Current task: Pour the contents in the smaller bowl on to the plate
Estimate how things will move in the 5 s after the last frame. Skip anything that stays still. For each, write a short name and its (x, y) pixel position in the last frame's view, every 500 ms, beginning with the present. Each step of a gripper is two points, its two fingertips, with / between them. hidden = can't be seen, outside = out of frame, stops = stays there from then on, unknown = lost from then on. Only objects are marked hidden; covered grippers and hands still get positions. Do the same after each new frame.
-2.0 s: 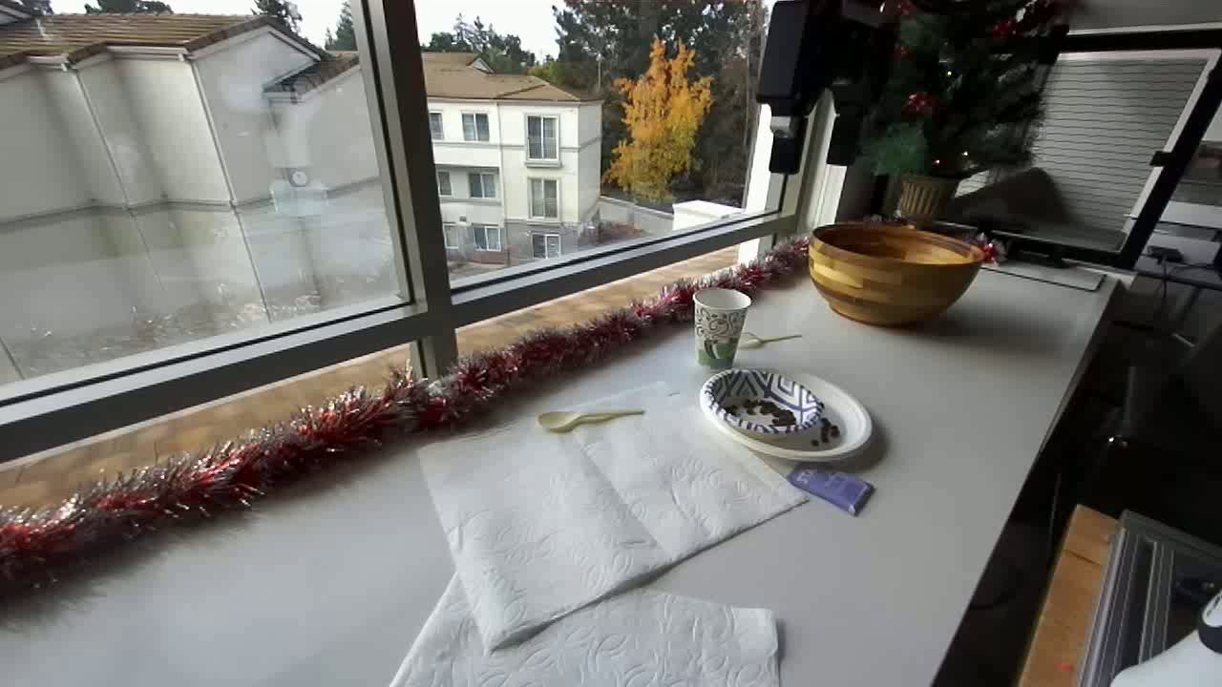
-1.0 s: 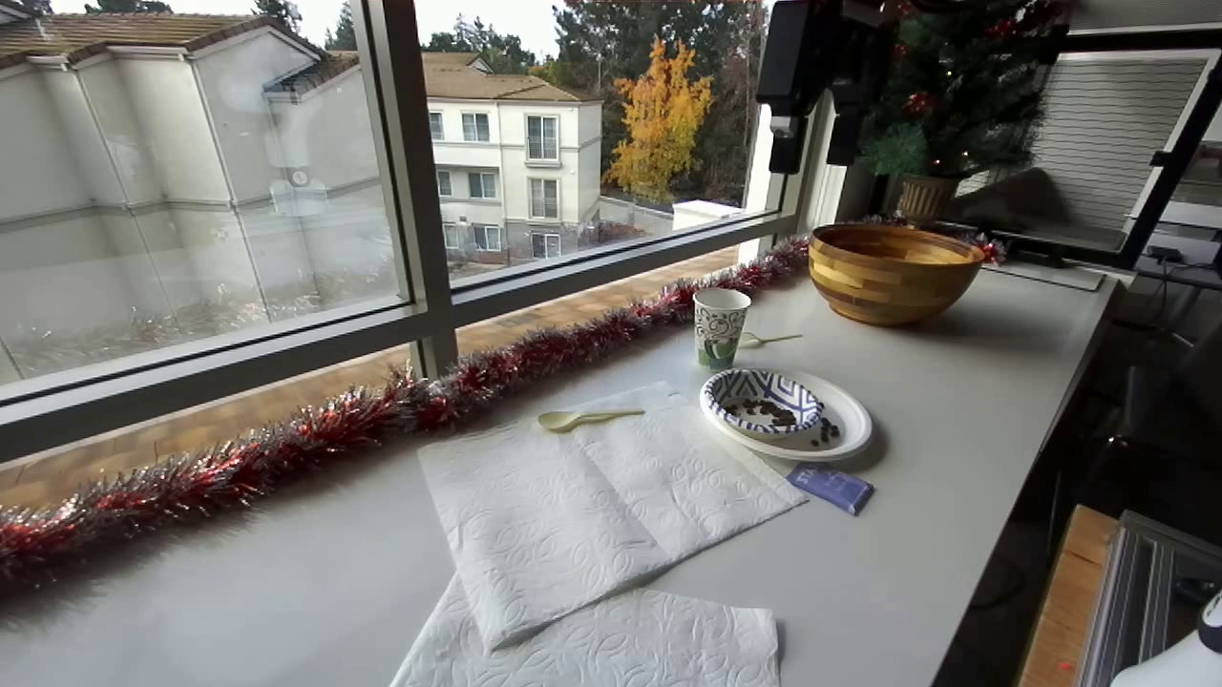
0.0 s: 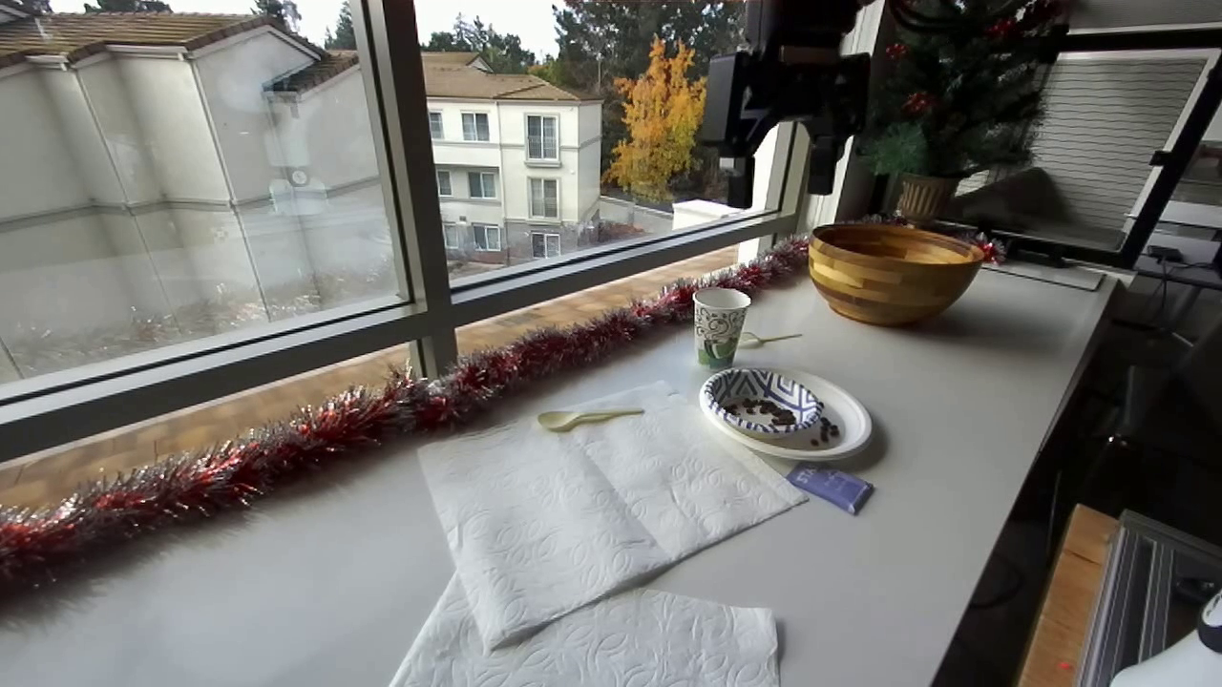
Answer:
gripper: (817, 193)/(743, 207) (739, 254)/(656, 265) (715, 298)/(644, 312) (723, 339)/(661, 358) (731, 361)/(671, 381) (736, 370)/(677, 393) (730, 389)/(692, 405) (730, 392)/(700, 405) (733, 398)/(707, 409) (728, 405)/(721, 408) (728, 402)/(726, 403)

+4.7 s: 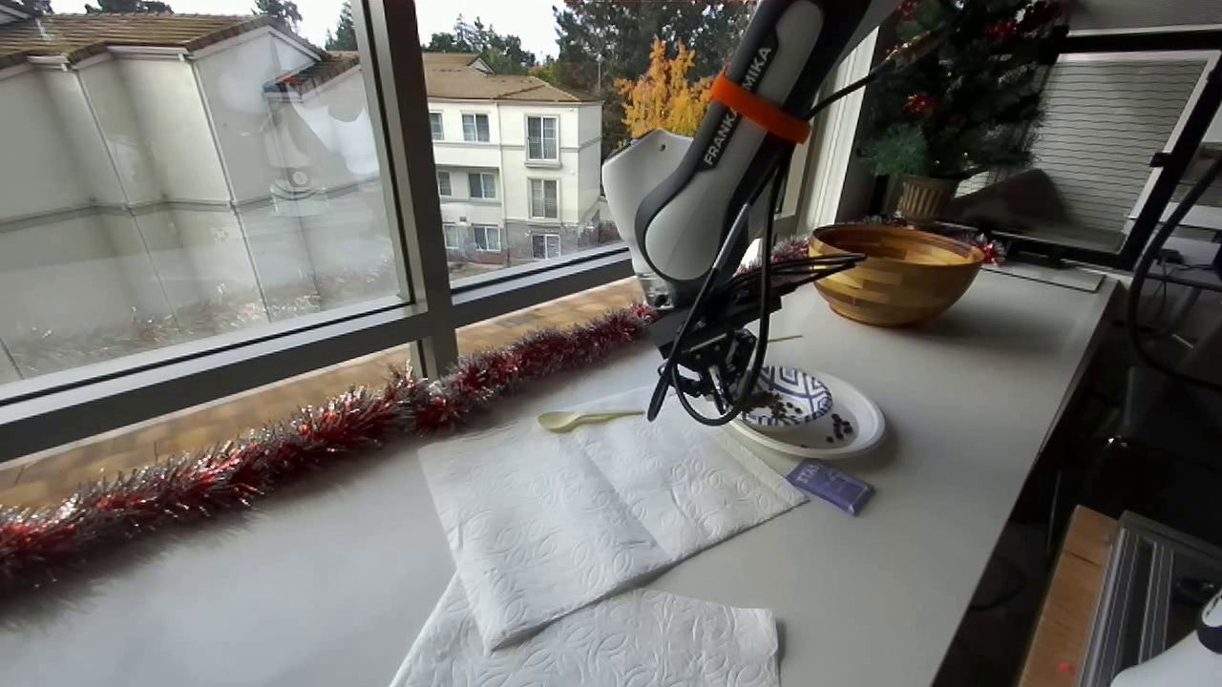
small patterned paper bowl: (773, 399) (789, 388) (805, 377) (814, 371) (799, 382) (784, 393) (778, 397) (780, 401) (786, 404) stops
white paper plate: (800, 412) (814, 407) (827, 401) (835, 398) (821, 403) (807, 409) stops
dark brown beans: (775, 408) (788, 397) (801, 387) (809, 380) (794, 392) (780, 404) (774, 408) (777, 412) (783, 415) stops
gripper: (728, 405)/(722, 407) (734, 397)/(732, 398) (760, 379)/(758, 381) (771, 372)/(769, 373) (746, 391)/(743, 393) (733, 406)/(731, 407) (749, 392)/(719, 406) (772, 383)/(724, 404) (795, 381)/(747, 400) (789, 383)/(739, 402) (785, 393)/(740, 411)

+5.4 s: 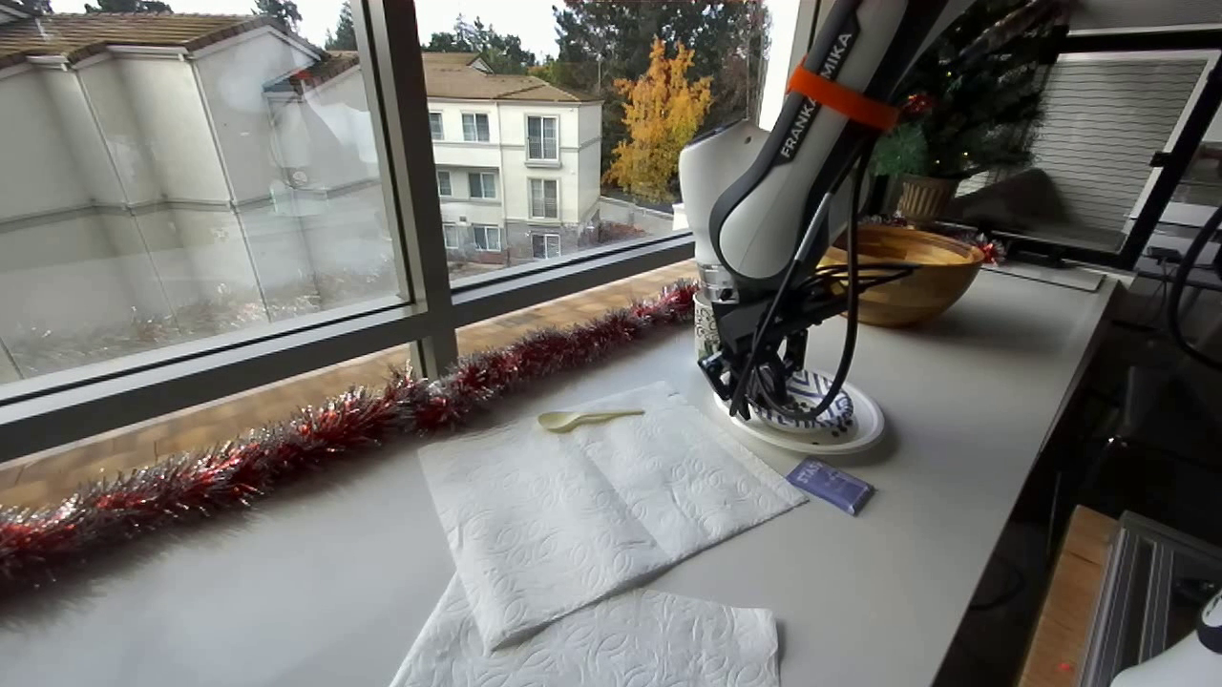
small patterned paper bowl: (792, 403) (800, 403) (802, 401) (805, 388) (808, 375) (801, 364) (787, 354) (792, 344) (808, 347) (815, 349) (804, 346)
dark brown beans: (789, 412) (793, 410) (796, 410) (799, 399) (803, 388) hidden hidden hidden hidden hidden (797, 405)
gripper: (780, 399)/(745, 413) (764, 406)/(760, 408) (765, 400)/(763, 401) (779, 384)/(777, 384) (779, 363)/(777, 364) (765, 349)/(763, 349) (764, 332)/(762, 331) (778, 323)/(777, 323) (801, 323)/(800, 322) (816, 323)/(815, 321) (808, 315)/(808, 314)

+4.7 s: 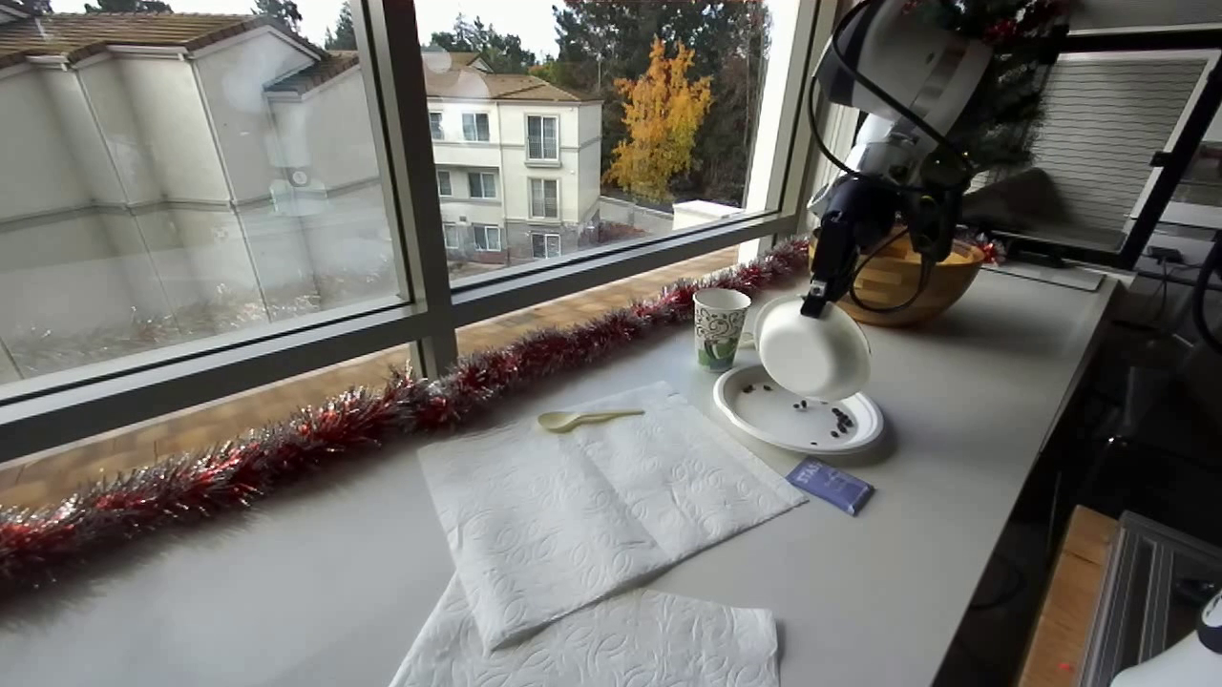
small patterned paper bowl: (812, 349) (801, 344) (804, 342) (807, 340) (791, 339) (769, 341) (725, 338) (704, 333) (701, 330) (682, 317) (659, 319)
gripper: (815, 321)/(815, 319) (808, 313)/(808, 311) (818, 307)/(818, 306) (822, 304)/(823, 302) (809, 301)/(810, 299) (770, 320)/(770, 319) (716, 329)/(715, 329) (684, 329)/(683, 330) (686, 333)/(685, 334) (673, 324)/(672, 325) (652, 330)/(651, 331)

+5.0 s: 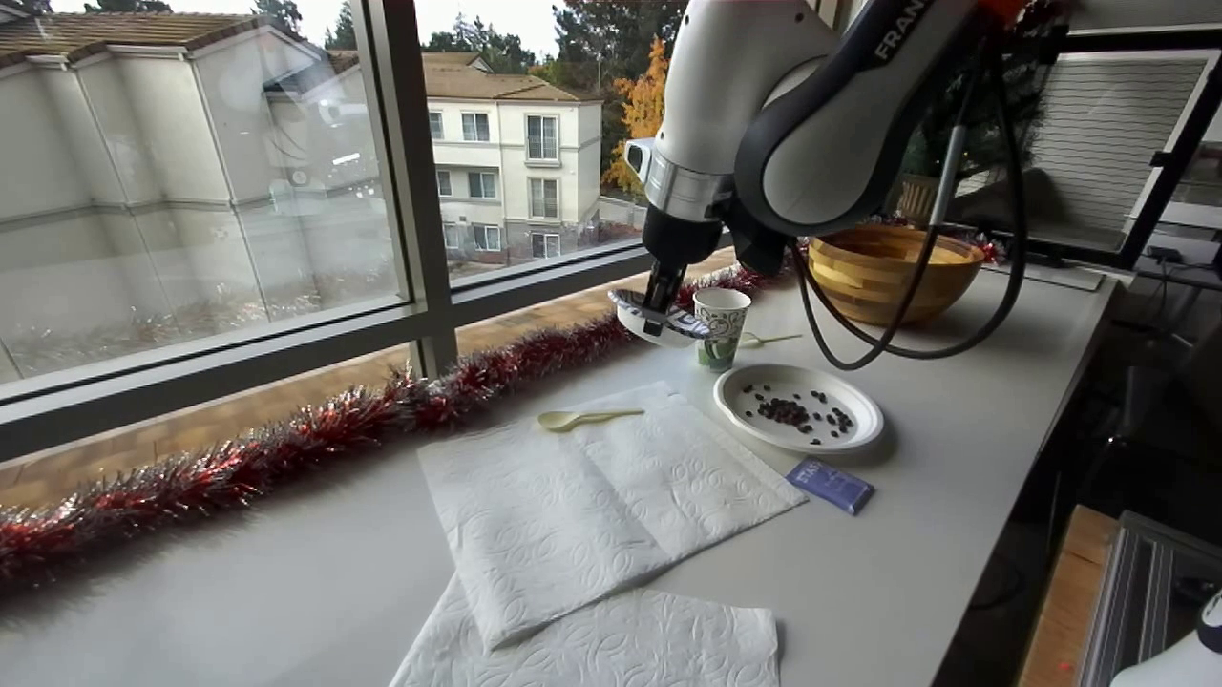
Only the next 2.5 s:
small patterned paper bowl: (659, 319) (648, 339) (639, 353) (636, 354) stops
gripper: (652, 330)/(651, 331) (638, 355)/(637, 356) (630, 364)/(630, 365) (626, 367)/(626, 368) (625, 358)/(618, 375) (627, 334)/(600, 369)

